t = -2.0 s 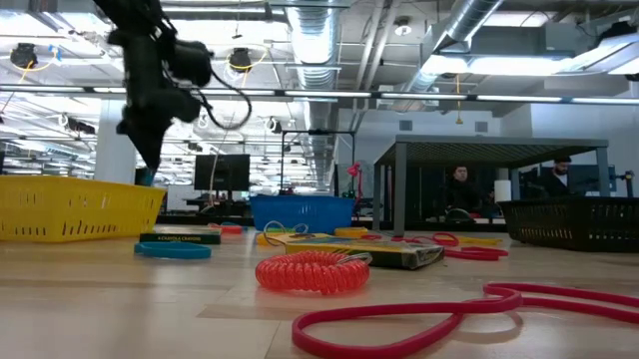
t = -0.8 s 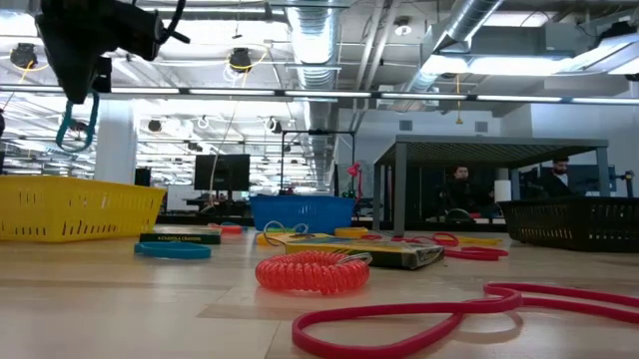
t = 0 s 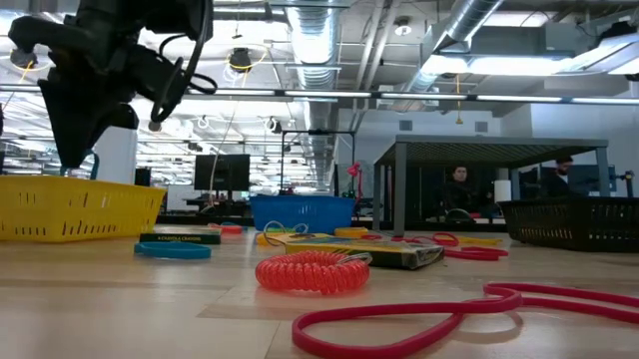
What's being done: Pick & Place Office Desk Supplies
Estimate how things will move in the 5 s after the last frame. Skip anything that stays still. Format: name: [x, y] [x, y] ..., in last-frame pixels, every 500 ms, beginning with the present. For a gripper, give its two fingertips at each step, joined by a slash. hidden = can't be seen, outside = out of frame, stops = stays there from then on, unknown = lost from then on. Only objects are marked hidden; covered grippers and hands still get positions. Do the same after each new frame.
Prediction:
teal rubber band: [79, 179] [75, 180] [71, 181] [74, 174] [78, 167] hidden hidden hidden hidden hidden hidden
robot's left gripper: [71, 166]/[71, 166] [68, 169]/[68, 169] [60, 168]/[60, 168] [60, 167]/[47, 161] [68, 146]/[42, 126] [101, 149]/[66, 142] [199, 155]/[193, 156] [243, 185]/[242, 188] [241, 202]/[238, 207] [240, 202]/[238, 206] [239, 216]/[238, 221]

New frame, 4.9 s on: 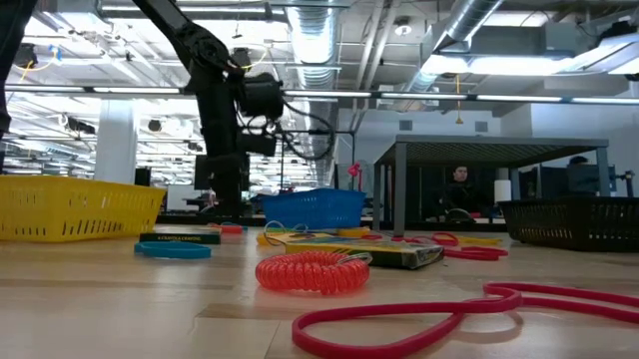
teal rubber band: [236, 228] [236, 228] [236, 228] [226, 218] [186, 179] [111, 116] [87, 132] [76, 167] hidden hidden hidden
robot's left gripper: [239, 211]/[237, 216] [240, 226]/[240, 232] [238, 228]/[239, 229] [223, 222]/[223, 222] [209, 153]/[209, 153] [113, 88]/[113, 88] [60, 100]/[60, 100] [60, 156]/[60, 156] [84, 161]/[70, 155] [101, 155]/[79, 143] [207, 140]/[202, 133]

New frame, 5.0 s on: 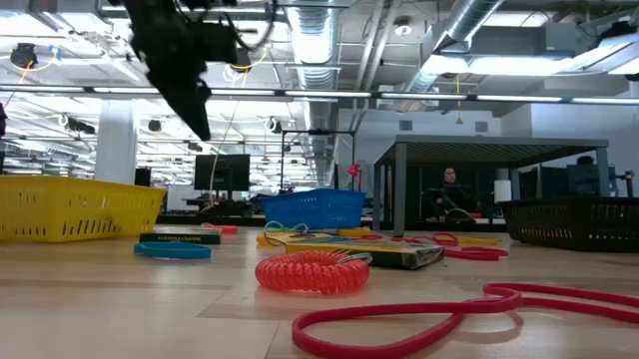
red spiral wrist coil: [220, 229] [220, 229] [220, 229] [220, 229] [220, 229] [220, 229] [220, 229] [213, 225] [205, 221] [199, 227] [196, 227]
robot's left gripper: [207, 140]/[202, 133] [224, 168]/[221, 164] [239, 183]/[238, 181] [224, 209]/[222, 210] [231, 212]/[230, 214] [228, 218]/[227, 222] [230, 218]/[229, 221] [227, 228]/[227, 233] [225, 232]/[225, 233] [214, 230]/[214, 230] [211, 202]/[213, 202]

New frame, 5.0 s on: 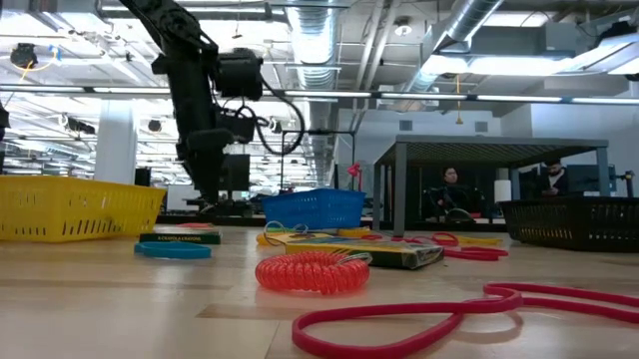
red spiral wrist coil: [196, 227] [196, 227] [196, 227] [196, 227] [198, 217] [201, 205] [233, 144] [281, 131] hidden hidden hidden
robot's left gripper: [211, 202]/[213, 202] [199, 216]/[203, 218] [193, 232]/[198, 234] [197, 234]/[200, 235] [201, 235]/[201, 235] [202, 206]/[202, 206] [221, 131]/[221, 131] [292, 111]/[292, 110] [321, 143]/[321, 142] [321, 159]/[322, 158] [312, 168]/[317, 162]

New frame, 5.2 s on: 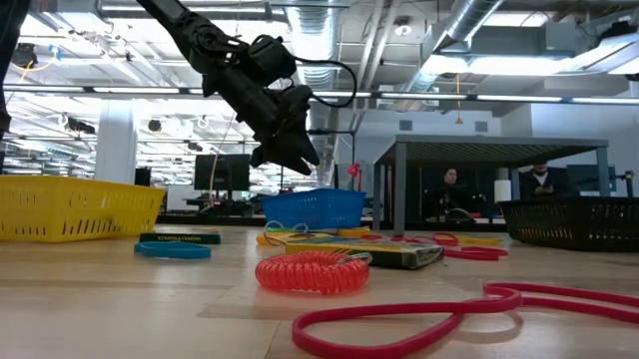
blue plastic basket: [313, 210] [313, 210] [313, 210] [313, 211] [313, 211] [312, 210] [289, 213] stops
robot's left gripper: [311, 170]/[318, 161] [304, 169]/[303, 165] [306, 168]/[305, 169] [306, 181]/[304, 184] [305, 195]/[302, 198] [307, 195]/[306, 198] [301, 199]/[301, 200] [297, 201]/[295, 203] [301, 156]/[299, 156] [291, 168]/[279, 170] [265, 190]/[251, 191]

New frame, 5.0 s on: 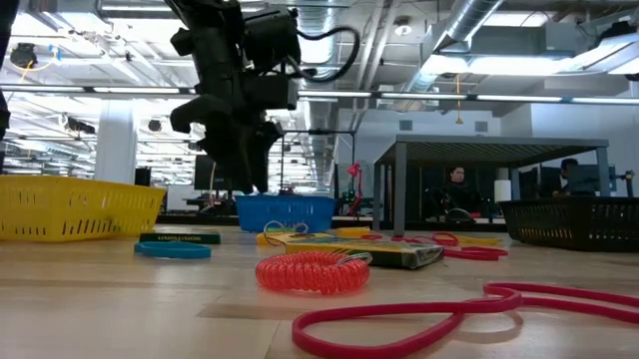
small green-sided crayon box: [181, 236] [181, 236] [181, 236] [181, 236] [181, 236] [182, 236] [184, 235] [187, 235] [190, 234] [193, 234] [197, 234]
robot's left gripper: [265, 190]/[251, 191] [219, 201]/[214, 199] [206, 204]/[203, 201] [199, 218]/[197, 216] [200, 218]/[198, 215] [200, 219]/[199, 216] [202, 224]/[203, 223] [202, 221]/[203, 220] [202, 230]/[203, 231] [198, 241]/[198, 242] [191, 242]/[191, 242]

